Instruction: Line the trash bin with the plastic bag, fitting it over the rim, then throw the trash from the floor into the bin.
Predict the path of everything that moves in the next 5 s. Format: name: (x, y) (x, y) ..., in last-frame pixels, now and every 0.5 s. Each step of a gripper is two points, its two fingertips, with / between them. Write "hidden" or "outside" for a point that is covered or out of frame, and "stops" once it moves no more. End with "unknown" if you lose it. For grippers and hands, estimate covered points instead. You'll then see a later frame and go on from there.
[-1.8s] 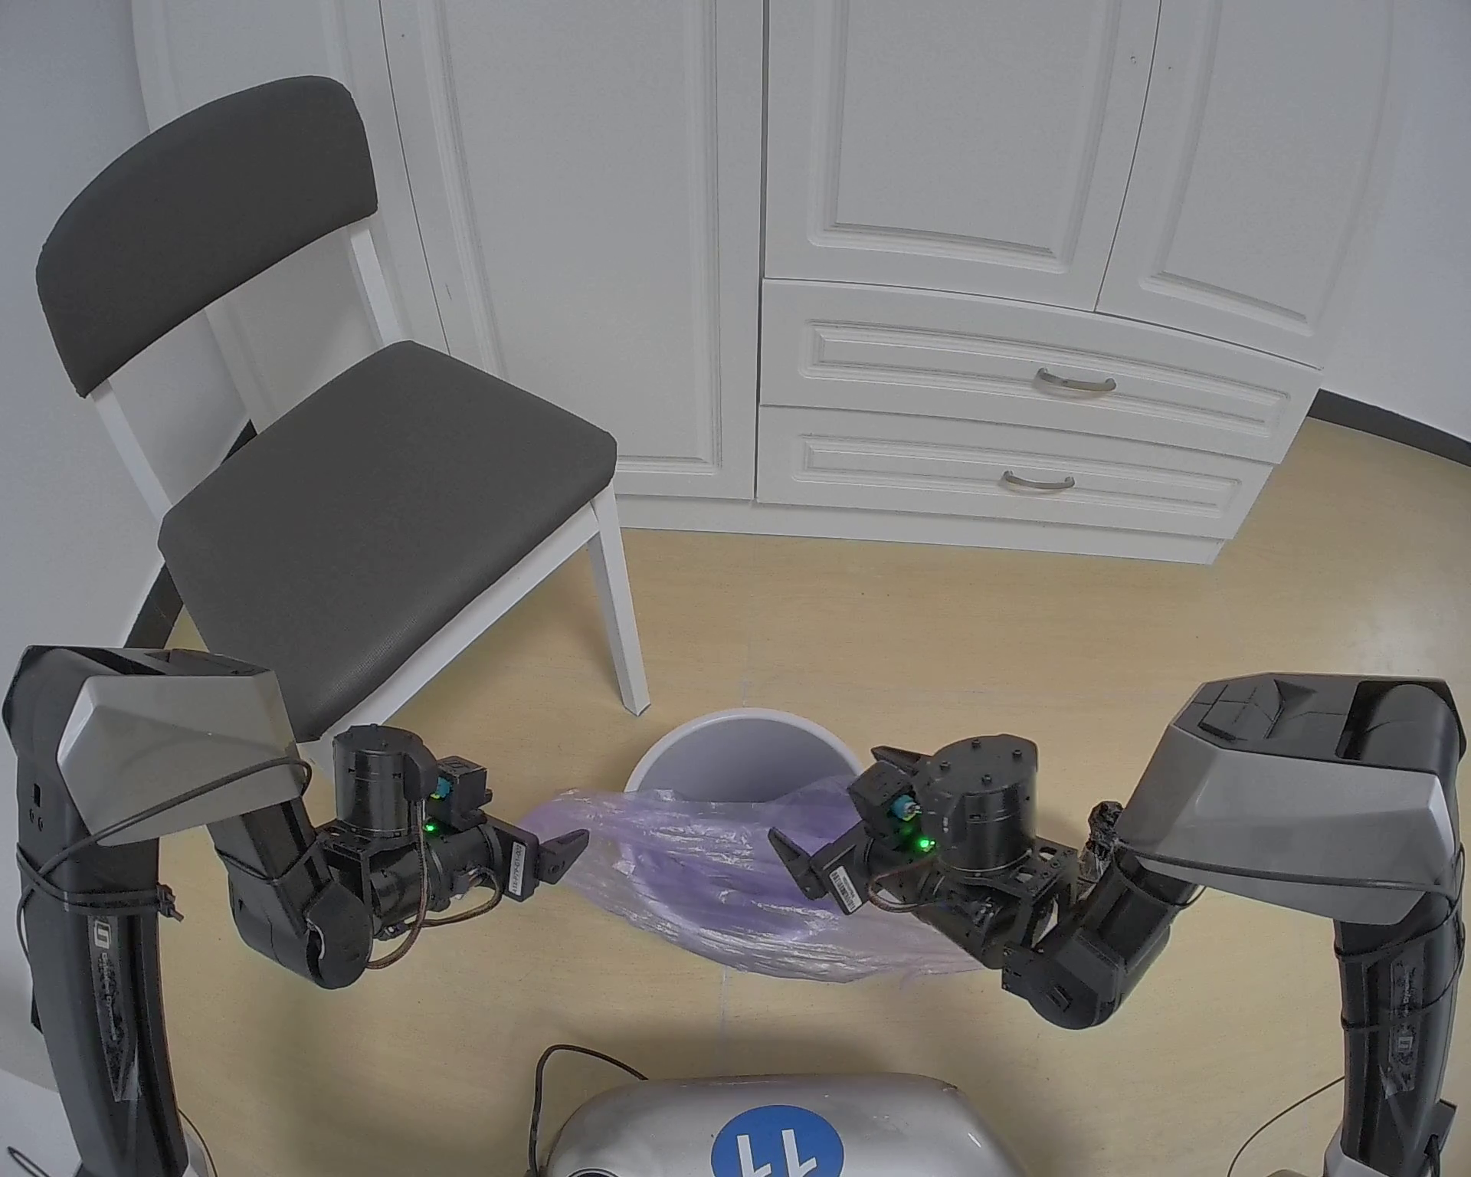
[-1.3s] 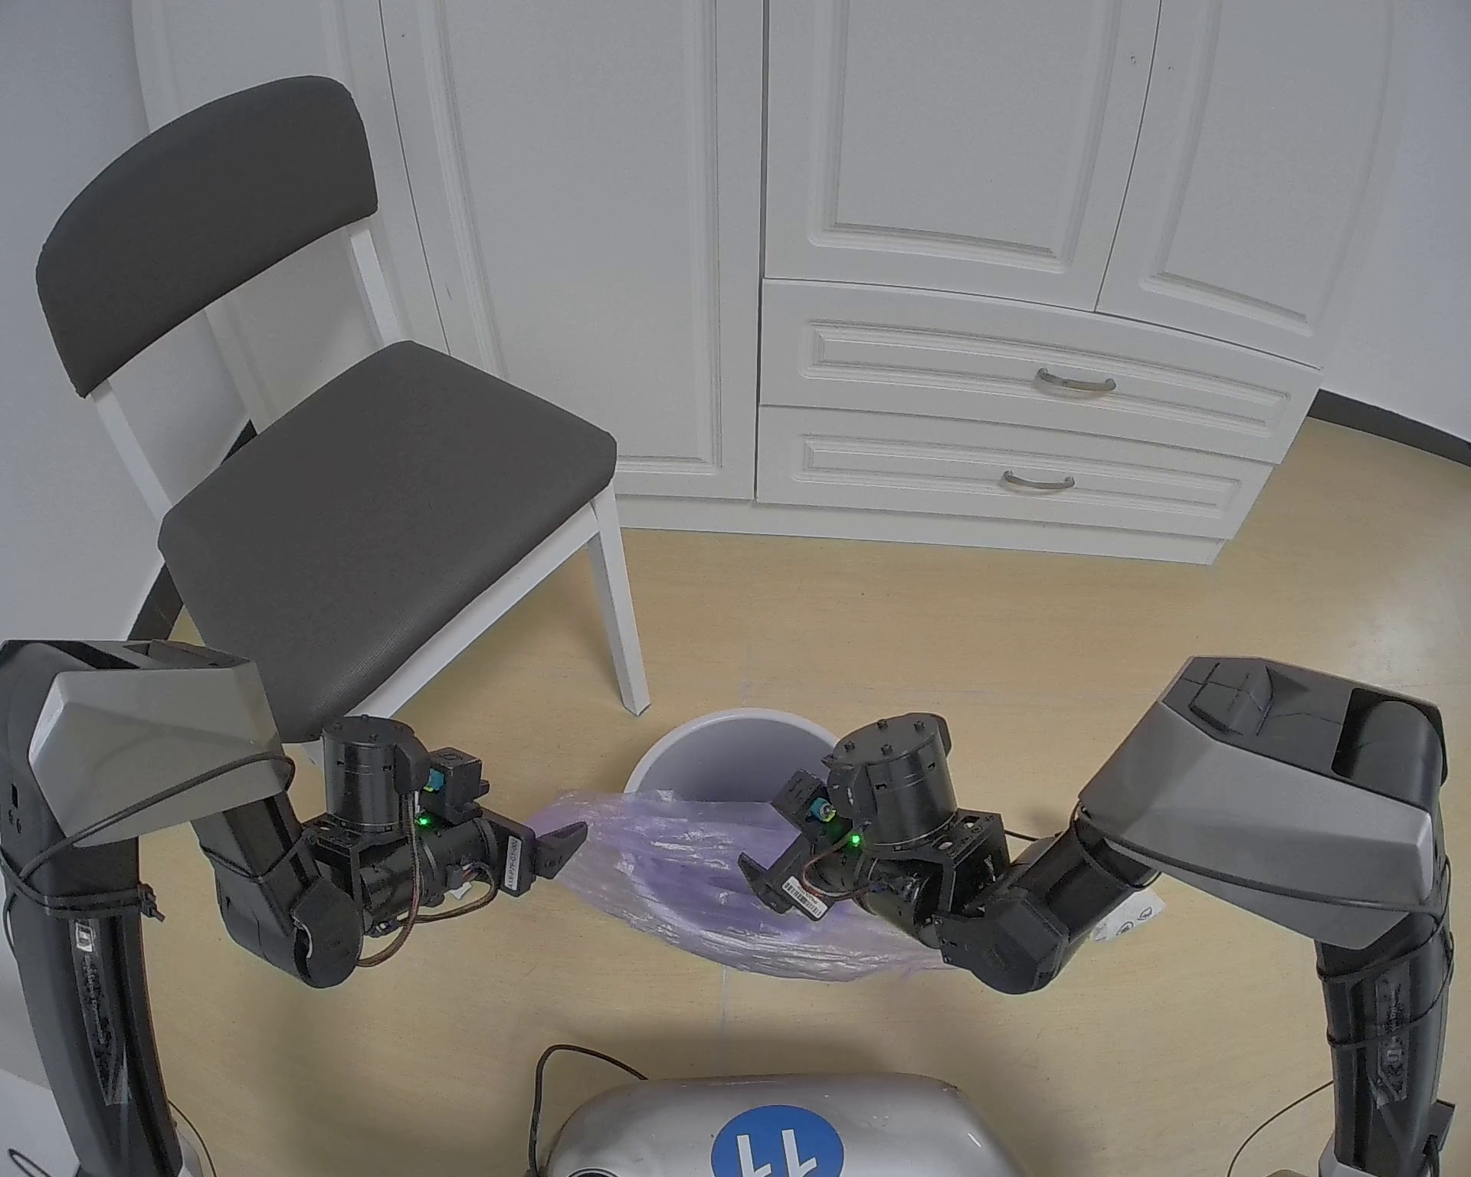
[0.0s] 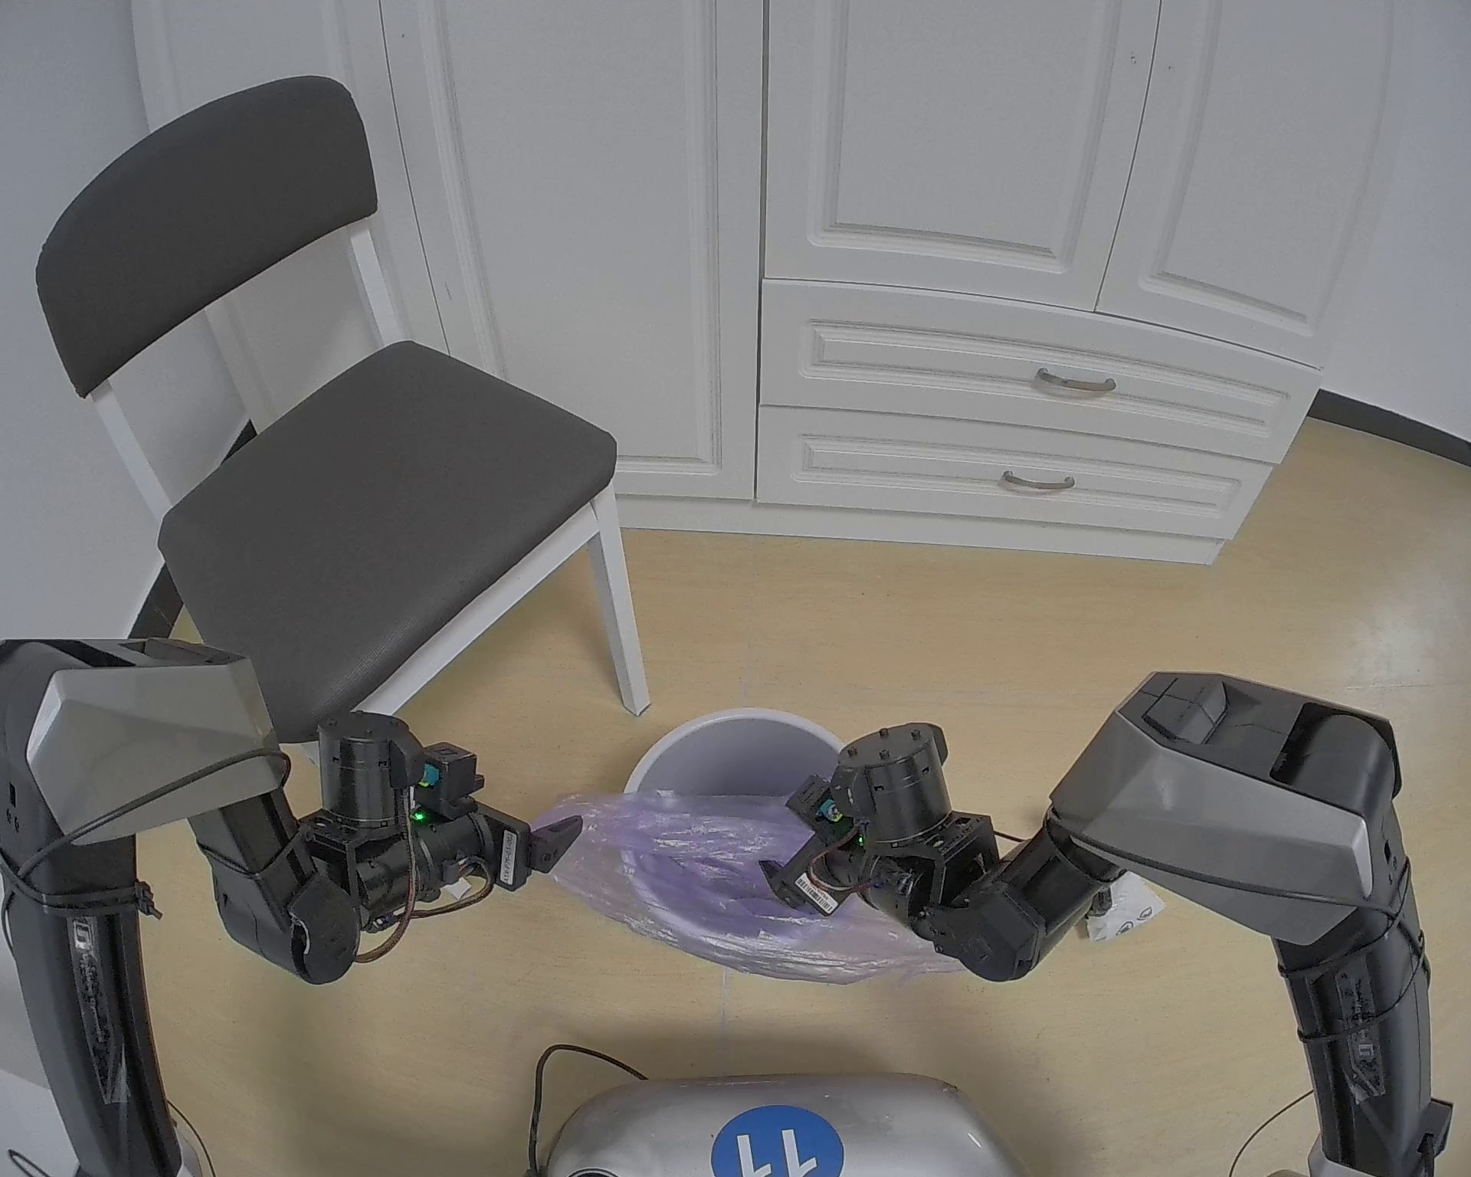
translucent purple plastic bag: (754, 880) (751, 841) (748, 802) (746, 787) (744, 794) (742, 804) stops
robot's left gripper: (481, 782)/(574, 820) (481, 781)/(575, 819) (481, 774)/(576, 813) (481, 765)/(576, 803) (481, 765)/(576, 803) (488, 764)/(583, 803) (503, 754)/(601, 783) (530, 778)/(632, 781) (526, 760)/(628, 756) (523, 755)/(622, 746) (522, 734)/(618, 714)
robot's right gripper: (769, 857)/(845, 773) (799, 802)/(803, 798) (767, 651)/(772, 648) (744, 619)/(749, 617) (708, 661)/(805, 616) (755, 718)/(854, 654) (814, 741)/(929, 711) (833, 750)/(944, 748) (852, 775)/(954, 775) (866, 762)/(963, 767) (867, 713)/(959, 729)

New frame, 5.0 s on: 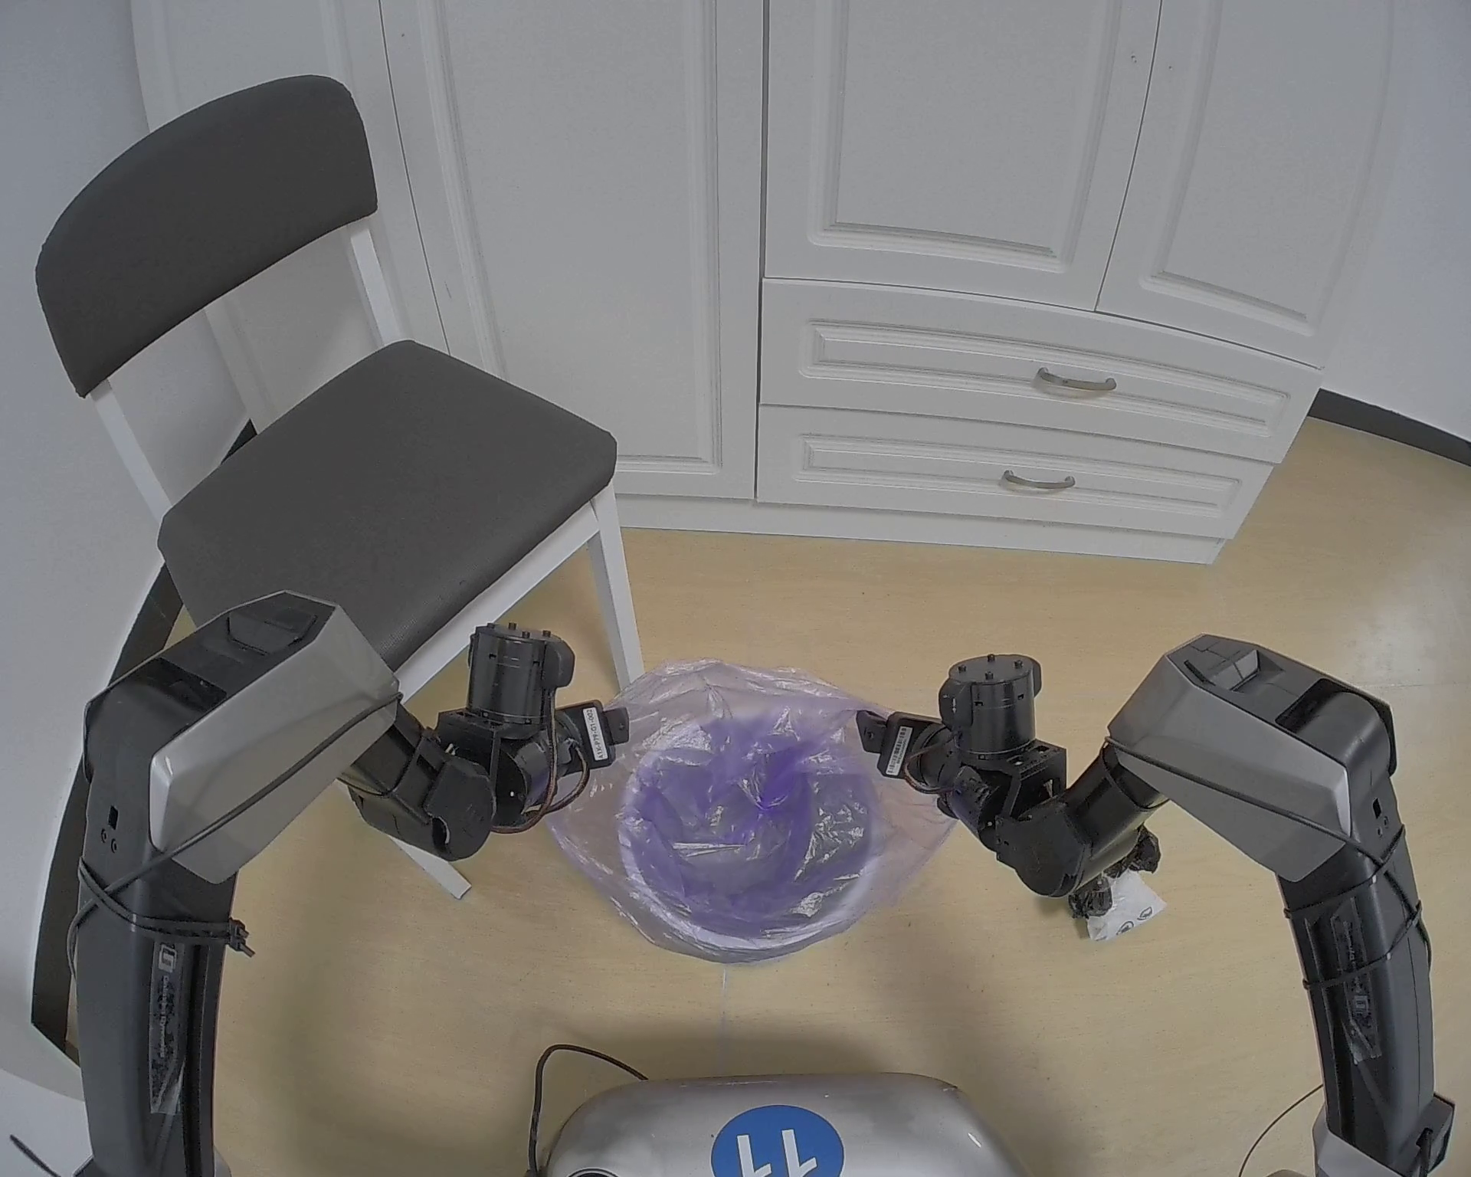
translucent purple plastic bag: (747, 807) (749, 809) (748, 821) (745, 832) (744, 839) (745, 841) stops
robot's left gripper: (522, 734)/(618, 713) (528, 730)/(621, 709) (531, 735)/(622, 713) (521, 777)/(611, 762) (494, 797)/(584, 787) (479, 789)/(568, 777) (467, 765)/(561, 763) (459, 748)/(556, 754) (471, 744)/(568, 750) (493, 796)/(584, 815) (499, 831)/(584, 856)
robot's right gripper: (868, 713)/(960, 728) (876, 707)/(964, 724) (872, 715)/(957, 735) (872, 729)/(957, 748) (879, 737)/(963, 755) (884, 745)/(971, 759) (902, 763)/(991, 764) (900, 787)/(985, 785) (870, 795)/(952, 790) (875, 804)/(956, 802) (888, 823)/(970, 816)

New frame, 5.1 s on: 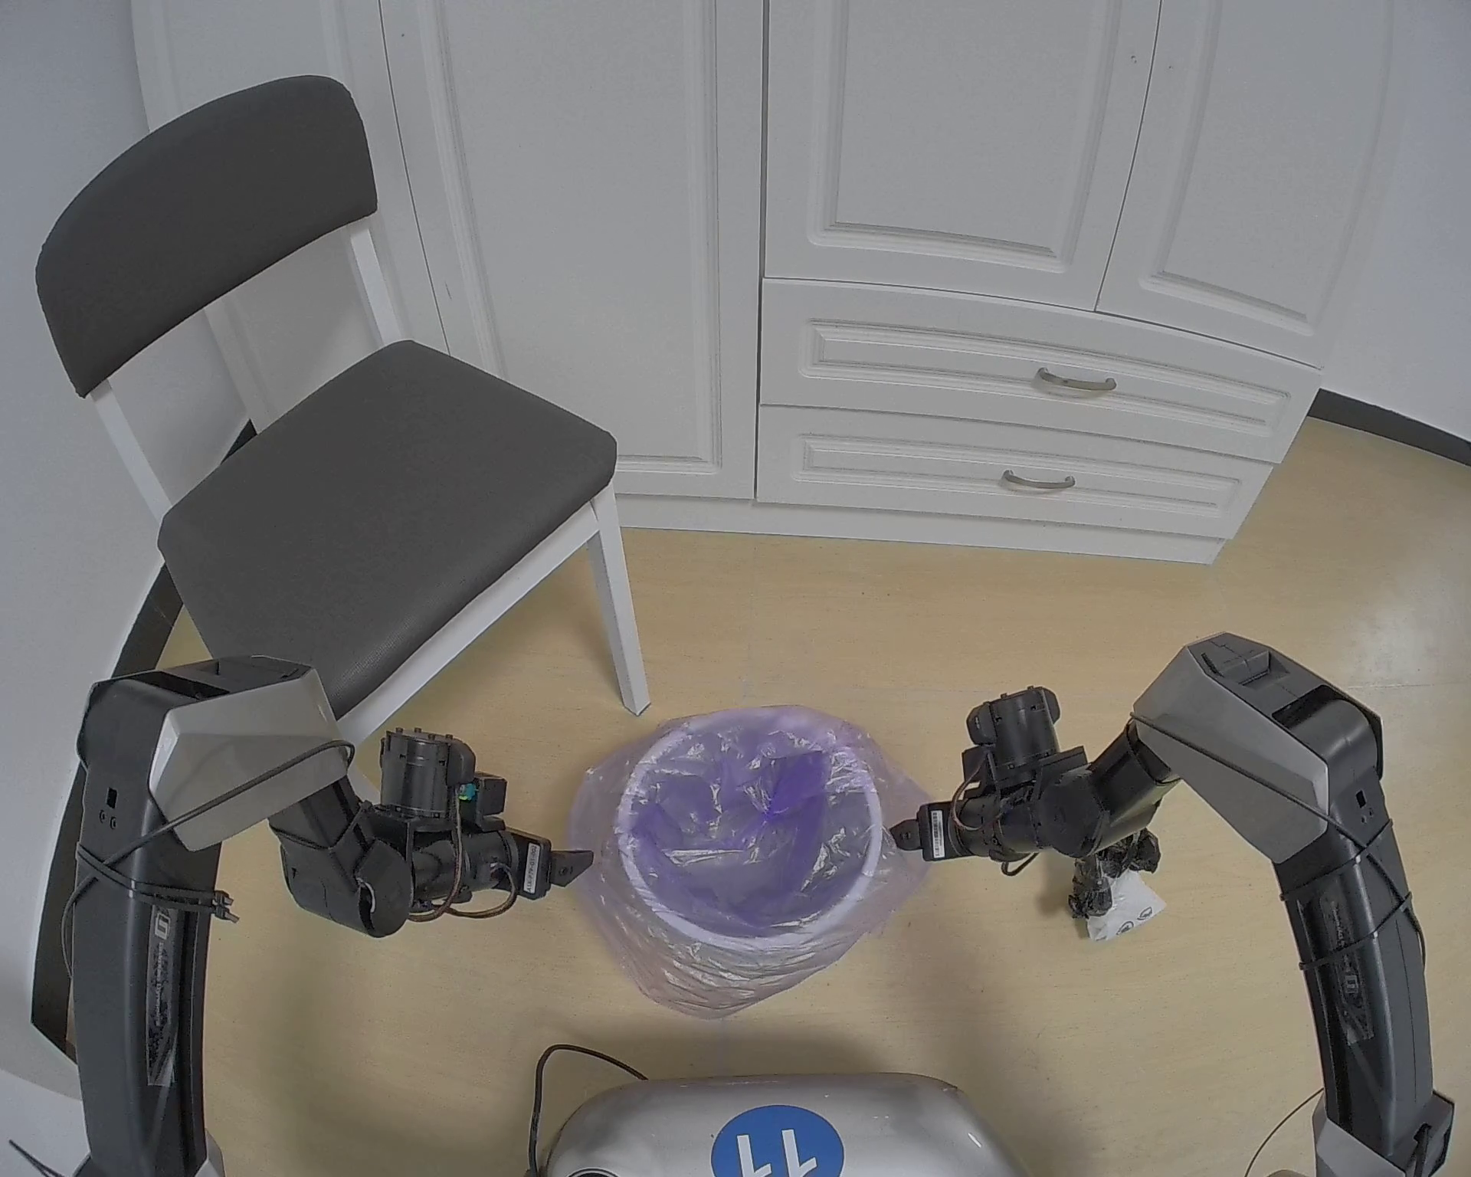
robot's left gripper: (503, 829)/(587, 854) (511, 794)/(590, 824) (510, 778)/(589, 807) (499, 777)/(581, 807) (489, 797)/(577, 819) (491, 795)/(580, 817) (486, 789)/(575, 810) (483, 784)/(571, 805) (472, 777)/(561, 797) stops
robot's right gripper: (892, 837)/(974, 827) (903, 903)/(981, 872) (917, 865)/(993, 830) (905, 761)/(988, 738) (841, 771)/(929, 747) (831, 775)/(920, 756) (822, 710)/(911, 711) (829, 727)/(918, 725) (863, 721)/(951, 715) (868, 749)/(952, 743) (874, 752)/(956, 749)

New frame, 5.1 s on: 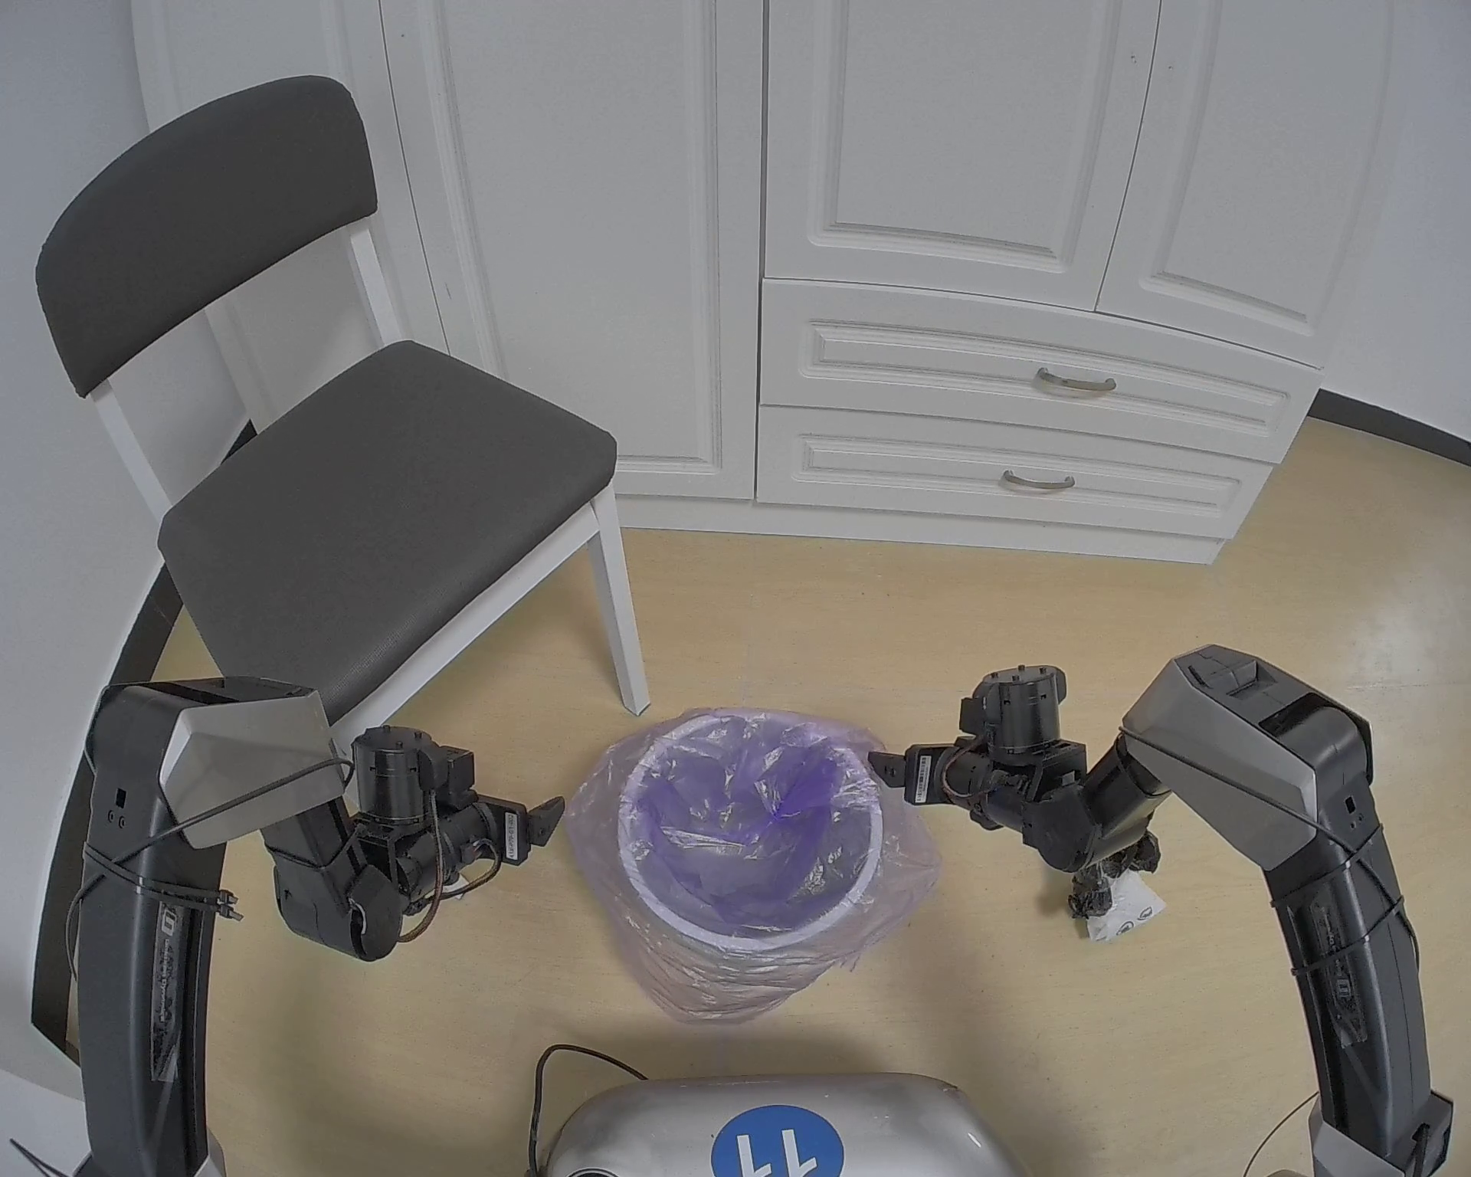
robot's left gripper: (469, 782)/(557, 800) (470, 782)/(558, 802) (471, 783)/(559, 802) (470, 782)/(558, 801) (470, 779)/(558, 798) (473, 781)/(560, 801) (491, 792)/(577, 814) (522, 769)/(599, 807) (533, 755)/(601, 799) (560, 750)/(633, 783) (542, 739)/(618, 767)
robot's right gripper: (875, 757)/(957, 754) (878, 791)/(959, 788) (888, 749)/(971, 748) (853, 724)/(938, 727) (859, 754)/(941, 756) (871, 770)/(951, 774) (873, 769)/(951, 778) stops

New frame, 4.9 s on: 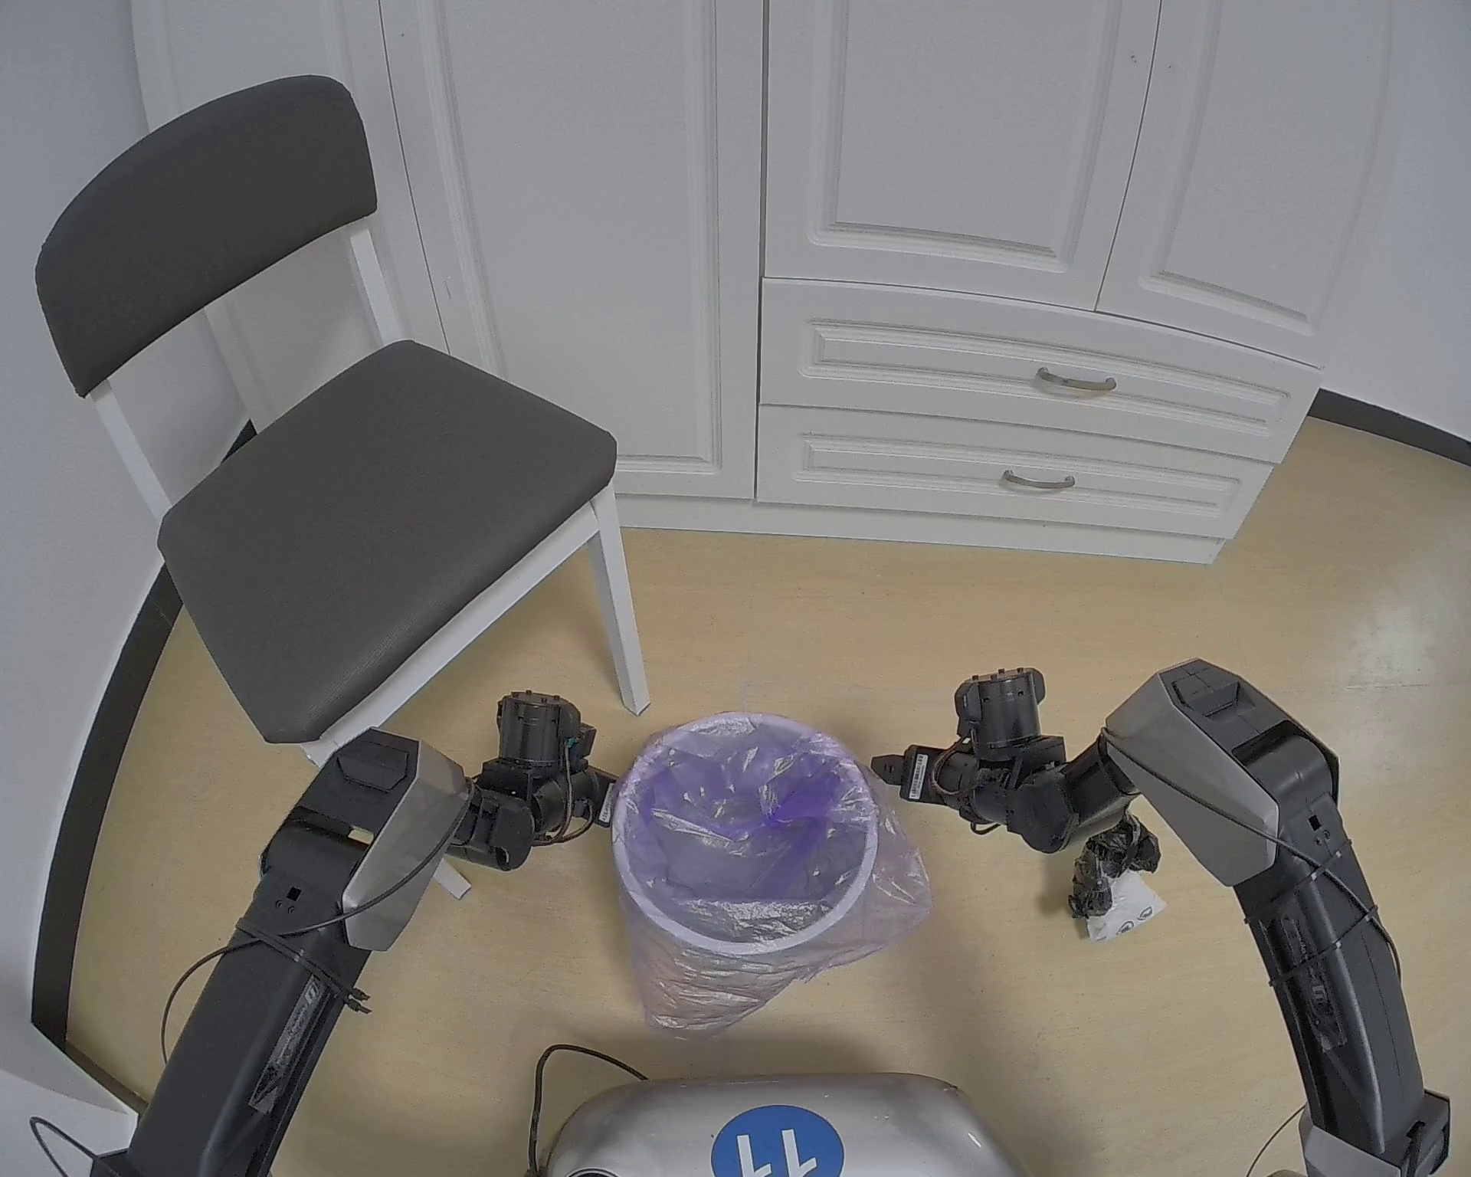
robot's left gripper: (556, 751)/(632, 781) (520, 742)/(598, 770) (479, 788)/(564, 821) (449, 782)/(541, 816) (448, 775)/(541, 807) (445, 785)/(538, 811) (446, 800)/(540, 825) (448, 809)/(543, 834) (473, 796)/(572, 826) (474, 770)/(575, 800) (471, 738)/(575, 768)
robot's right gripper: (879, 764)/(958, 774) (896, 758)/(976, 762) (925, 780)/(1006, 766) (910, 873)/(989, 837) (888, 846)/(966, 811) (885, 797)/(961, 771) (860, 768)/(936, 755) (873, 765)/(952, 751) (905, 726)/(988, 708) (898, 748)/(978, 739) (861, 798)/(941, 788)

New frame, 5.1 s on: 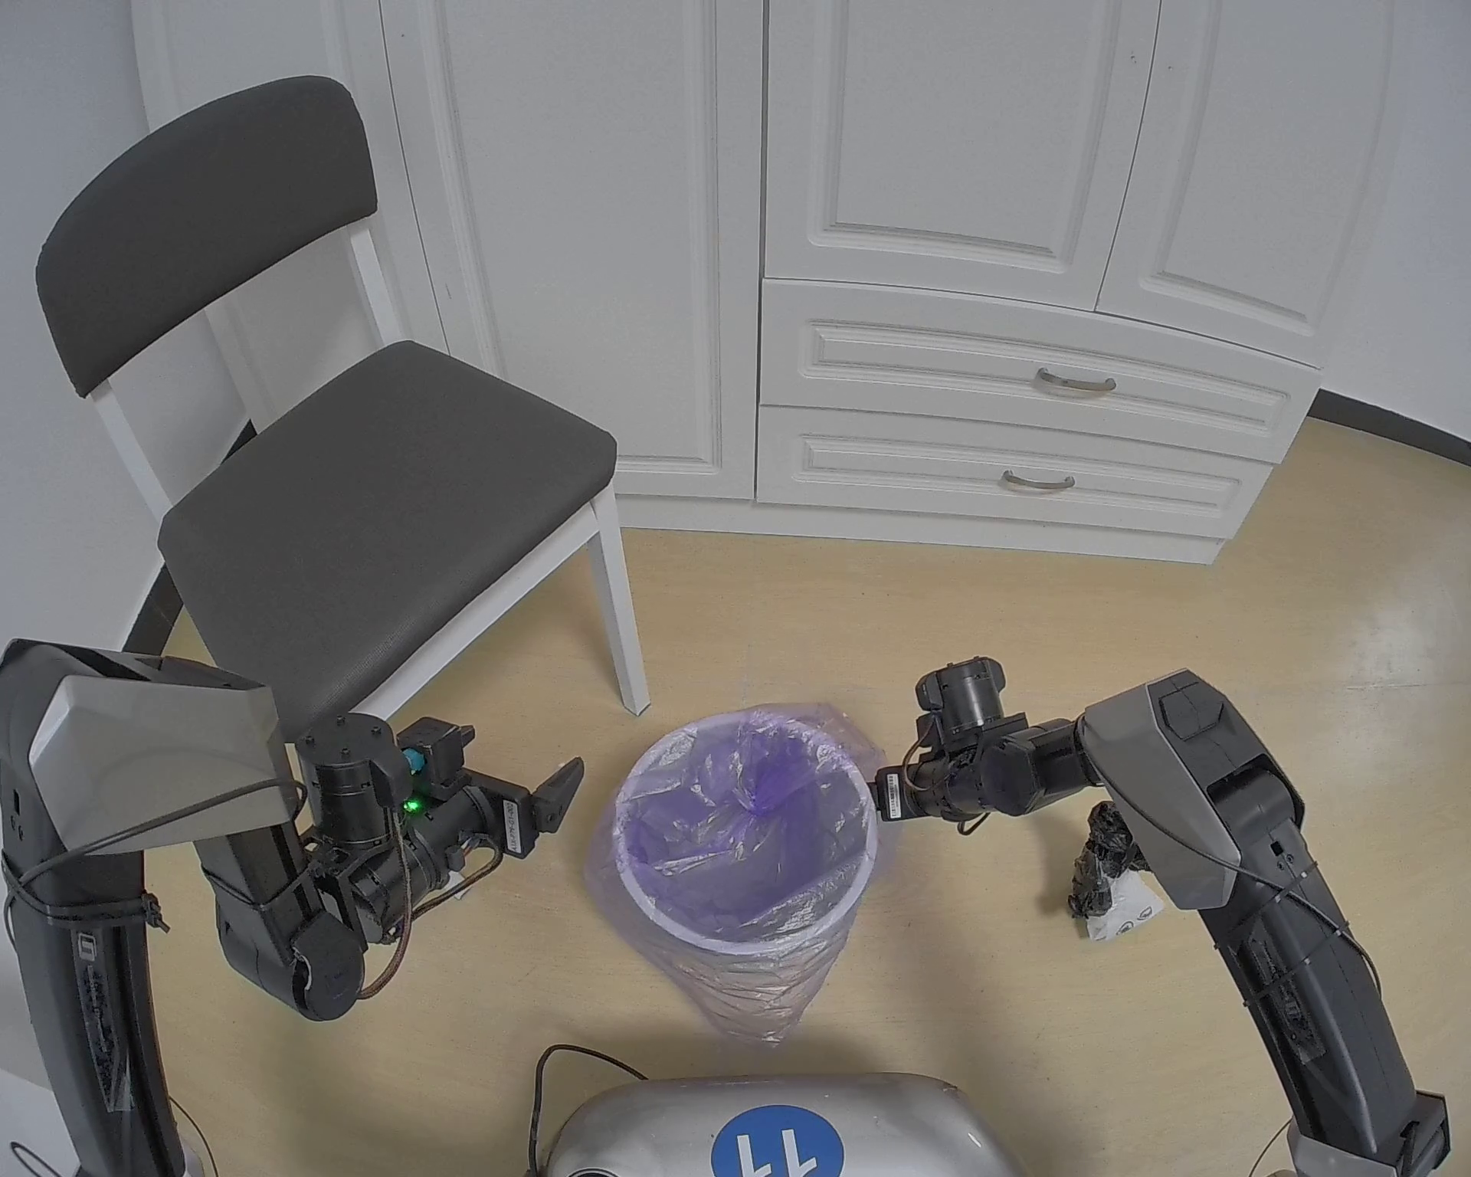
robot's left gripper: (470, 733)/(574, 763) (464, 715)/(572, 744) (467, 696)/(580, 727) (445, 653)/(569, 692) (346, 677)/(478, 728) (313, 701)/(444, 732) (290, 660)/(420, 677) (289, 656)/(418, 671) (301, 653)/(429, 667) (311, 665)/(439, 681) (318, 673)/(446, 691)
robot's right gripper: (856, 800)/(936, 790) (836, 813)/(917, 801) (884, 819)/(968, 807) (974, 786)/(1066, 764) (1130, 716)/(1231, 684) (1133, 771)/(1221, 757) (1096, 786)/(1174, 787) (1087, 812)/(1161, 810) (1081, 782)/(1151, 785) (1071, 811)/(1141, 809) (1075, 817)/(1145, 810)

